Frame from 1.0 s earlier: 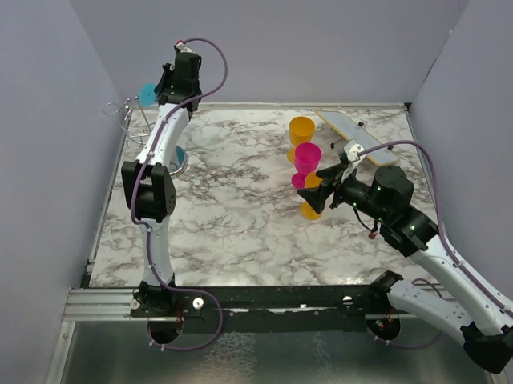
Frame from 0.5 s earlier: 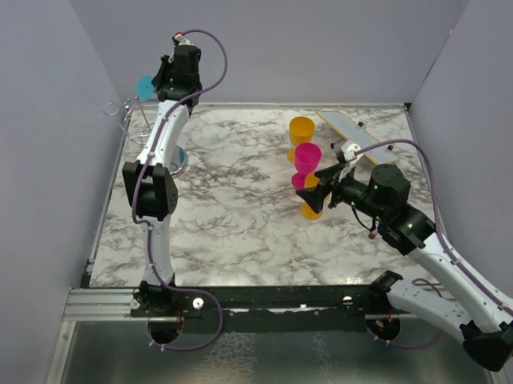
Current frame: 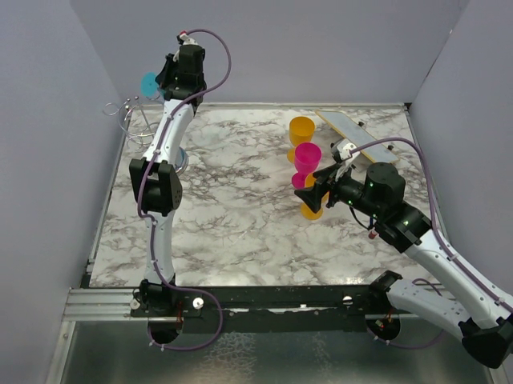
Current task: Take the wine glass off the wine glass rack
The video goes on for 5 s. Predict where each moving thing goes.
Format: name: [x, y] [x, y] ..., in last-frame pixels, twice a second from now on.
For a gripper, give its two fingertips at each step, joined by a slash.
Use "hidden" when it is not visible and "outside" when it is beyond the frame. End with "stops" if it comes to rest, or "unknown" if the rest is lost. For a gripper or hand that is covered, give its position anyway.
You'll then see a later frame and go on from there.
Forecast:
blue plastic wine glass: [170, 89] [175, 69] [191, 30] [216, 92] [241, 155] [255, 188] [257, 190] [283, 206] [325, 224] [340, 228] [336, 224]
robot's left gripper: [156, 80]/[156, 80] [161, 71]/[161, 71] [157, 34]/[157, 34] [207, 112]/[207, 112] [220, 181]/[220, 181] [222, 194]/[222, 194] [219, 196]/[225, 192] [188, 174]/[211, 169] [181, 175]/[206, 168] [176, 178]/[203, 172] [175, 177]/[202, 172]
robot's right gripper: [295, 190]/[312, 174] [294, 190]/[311, 174] [295, 186]/[312, 169] [298, 180]/[314, 162] [274, 186]/[283, 171] [264, 188]/[268, 183] [263, 190]/[263, 190] [289, 196]/[290, 195] [325, 226]/[326, 225] [332, 224]/[333, 224] [324, 221]/[326, 220]

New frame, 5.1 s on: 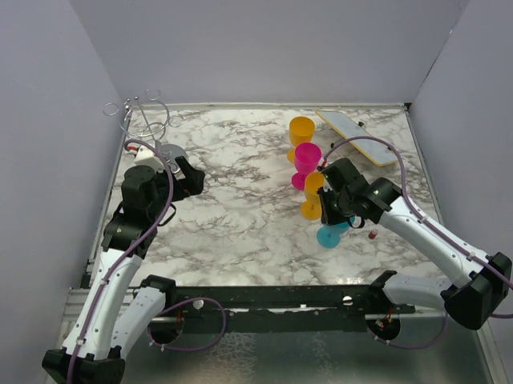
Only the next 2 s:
robot's left gripper: [175, 178]/[203, 172] [175, 177]/[203, 172] [174, 168]/[202, 162] [142, 123]/[176, 119] [116, 118]/[154, 115]
robot's right gripper: [322, 221]/[325, 220] [314, 224]/[327, 220] [318, 203]/[339, 192] [360, 155]/[393, 139] [380, 145]/[417, 129]

